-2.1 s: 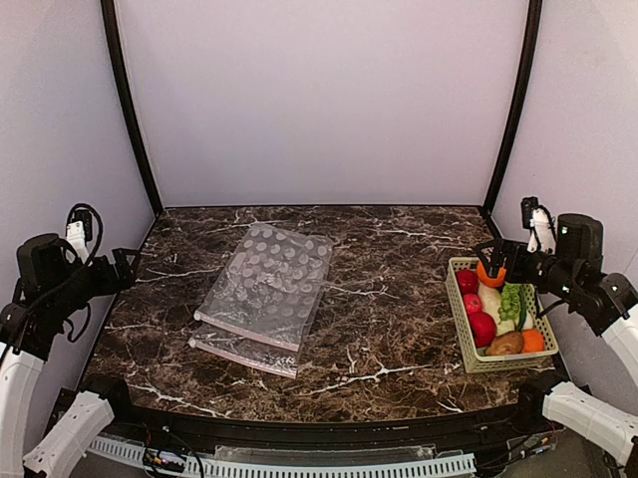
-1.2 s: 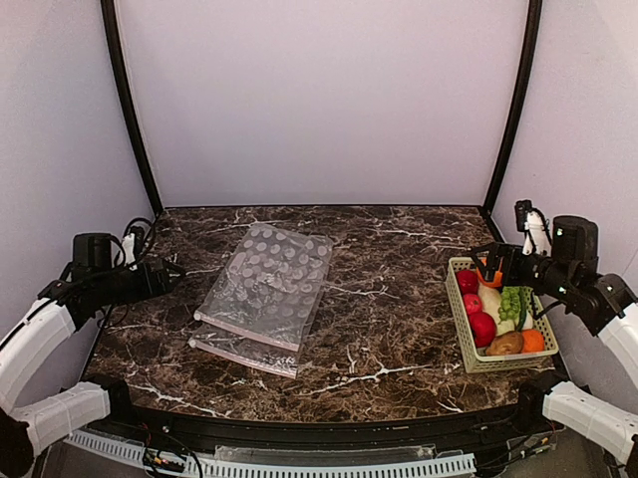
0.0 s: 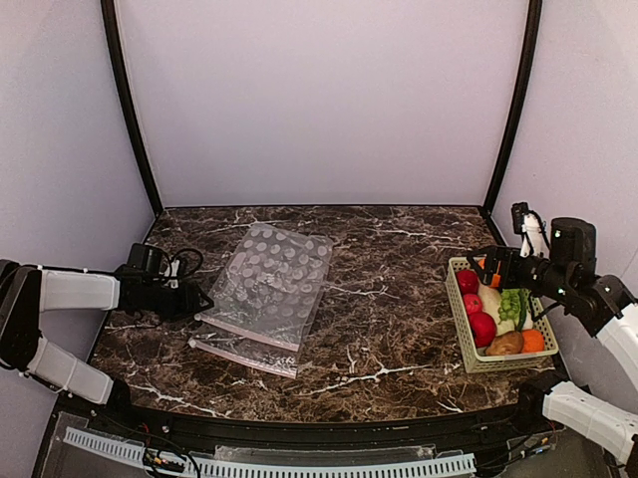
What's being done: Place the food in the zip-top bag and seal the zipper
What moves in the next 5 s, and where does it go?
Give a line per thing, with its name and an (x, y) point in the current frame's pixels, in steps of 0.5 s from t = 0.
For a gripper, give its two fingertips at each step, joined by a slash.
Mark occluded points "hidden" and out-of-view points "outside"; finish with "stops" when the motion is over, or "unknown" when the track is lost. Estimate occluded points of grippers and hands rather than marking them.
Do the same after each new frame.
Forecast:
clear dotted zip-top bag: (268, 283) (269, 284) (271, 283) (276, 280) (285, 273) (295, 267) (311, 260) (316, 262) (332, 258) (351, 252) (385, 260)
left gripper: (208, 299)/(213, 305) (208, 303)/(212, 307) (207, 305)/(209, 307) (212, 296)/(214, 298) (234, 268)/(235, 271) (257, 243)/(257, 247) (288, 240)/(288, 244) (298, 237)/(298, 241) (291, 234)/(291, 239) (281, 232)/(281, 238) (248, 245)/(248, 252)
right gripper: (467, 253)/(484, 284) (467, 253)/(484, 284) (467, 253)/(484, 284) (459, 255)/(478, 285) (434, 260)/(458, 290) (403, 269)/(430, 298) (334, 291)/(367, 327) (302, 298)/(327, 330) (326, 278)/(340, 300) (360, 255)/(366, 263) (386, 260)/(389, 266)

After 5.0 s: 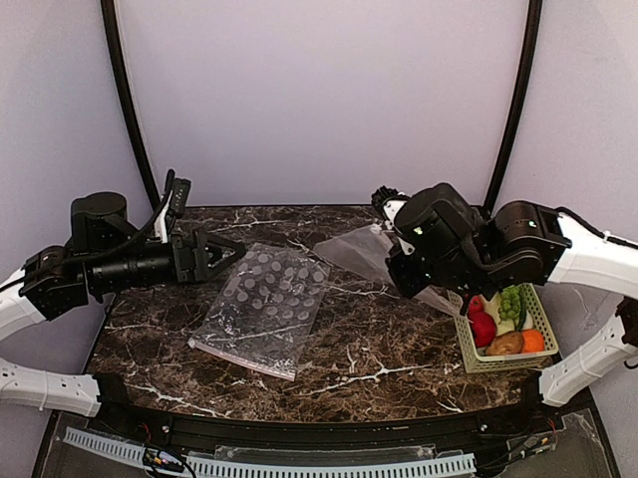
clear dotted zip-top bag: (388, 261) (346, 314) (336, 321) (334, 325) (334, 325) (332, 324) (331, 322) stops
left gripper: (245, 246)/(245, 253) (255, 280)/(269, 297) (286, 300)/(294, 322) (296, 303)/(301, 320) (302, 310)/(304, 320) (305, 311)/(306, 319) (308, 310)/(308, 315) stops
right gripper: (388, 261)/(391, 266) (335, 321)/(336, 326) (324, 331)/(326, 336) (321, 335)/(323, 340) (321, 334)/(323, 339) (325, 328)/(327, 334) (332, 320)/(335, 326) (336, 302)/(339, 309) (312, 296)/(315, 302) (307, 290)/(309, 296) (308, 286)/(309, 291)

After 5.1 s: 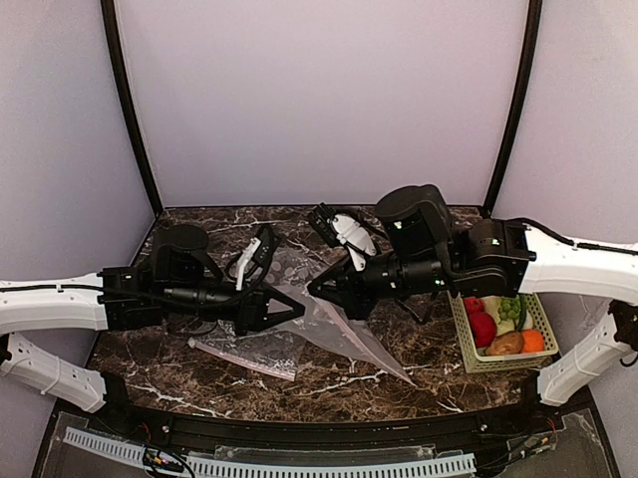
clear dotted zip-top bag: (327, 320) (330, 320) (329, 319) (329, 319) (327, 317) (322, 312) (317, 307) (313, 304) stops
left gripper: (305, 308)/(305, 313) (316, 305)/(316, 312) (315, 304)/(315, 311) (314, 302)/(314, 309) (313, 298)/(313, 303) (310, 295)/(310, 299) (307, 291)/(307, 295) (304, 289)/(304, 293) (302, 286)/(302, 290) (301, 284)/(301, 288) (298, 282)/(298, 286)

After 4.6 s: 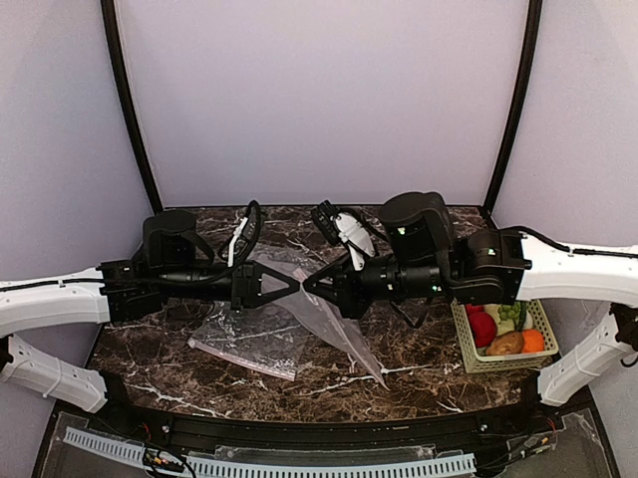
clear dotted zip-top bag: (312, 304) (312, 305) (313, 305) (311, 303) (309, 300) (306, 298) (302, 296) (299, 295) (295, 293) (292, 292) (289, 290)
left gripper: (300, 284)/(300, 288) (297, 282)/(297, 286) (292, 280)/(292, 284) (288, 276)/(288, 280) (284, 272)/(284, 276) (280, 269)/(280, 273) (275, 267)/(275, 271) (268, 265)/(268, 269) (263, 261)/(263, 265) (258, 259)/(258, 263) (252, 257)/(252, 260)
right gripper: (303, 284)/(304, 288) (304, 285)/(305, 289) (306, 288)/(307, 292) (307, 291)/(308, 295) (308, 294)/(309, 298) (309, 296)/(310, 300) (311, 301)/(312, 305) (312, 307)/(313, 311) (314, 312)/(315, 316) (315, 315)/(316, 319) (317, 317)/(318, 321)

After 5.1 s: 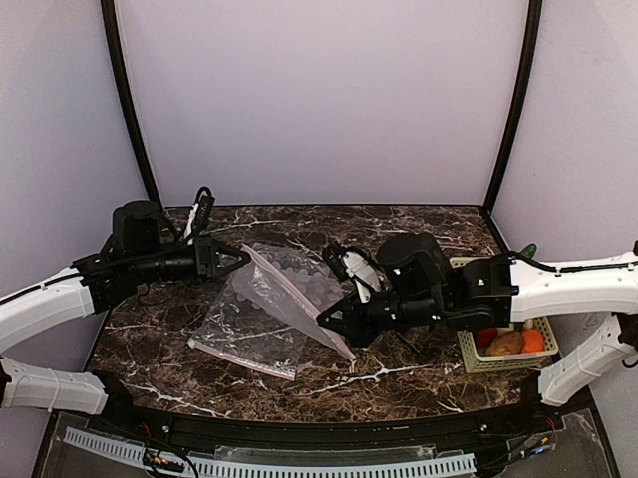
clear dotted zip-top bag: (288, 290) (283, 288) (278, 286) (274, 284) (270, 282) (266, 280) (276, 291) (285, 301) (286, 301) (289, 300) (330, 274)
left gripper: (250, 256)/(250, 260) (245, 251)/(245, 255) (238, 248)/(238, 252) (233, 246)/(233, 250) (230, 244)/(230, 248) (231, 242)/(231, 246) (250, 257)/(250, 261) (263, 269)/(263, 273) (263, 269)/(263, 273) (264, 269)/(264, 273) (255, 250)/(255, 256)
right gripper: (317, 318)/(318, 322) (317, 320)/(318, 324) (318, 323)/(319, 327) (318, 324)/(319, 328) (318, 326)/(319, 330) (314, 334)/(318, 339) (310, 324)/(314, 331) (309, 313)/(312, 320) (313, 310)/(315, 315) (307, 305)/(309, 308) (365, 269)/(367, 273)

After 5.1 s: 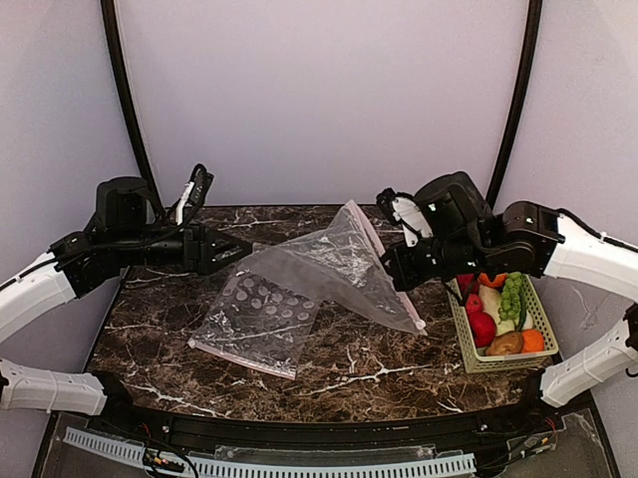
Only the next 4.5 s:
clear dotted zip-top bag: (342, 267) (367, 262) (368, 267) (339, 289) (333, 290) (332, 293) (335, 296) (334, 281) (317, 240) (324, 269)
left gripper: (252, 245)/(252, 251) (265, 249)/(265, 255) (286, 261)/(287, 267) (317, 281)/(319, 287) (320, 287)/(321, 292) (318, 293)/(319, 297) (312, 295)/(312, 298) (290, 280)/(290, 284) (289, 208)/(289, 212) (308, 241)/(307, 246)
right gripper: (381, 259)/(383, 263) (399, 258)/(401, 262) (386, 267)/(388, 271) (334, 288)/(335, 292) (325, 288)/(326, 292) (329, 287)/(330, 291) (339, 284)/(340, 288) (366, 263)/(366, 267) (365, 245)/(365, 249) (371, 268)/(371, 272)

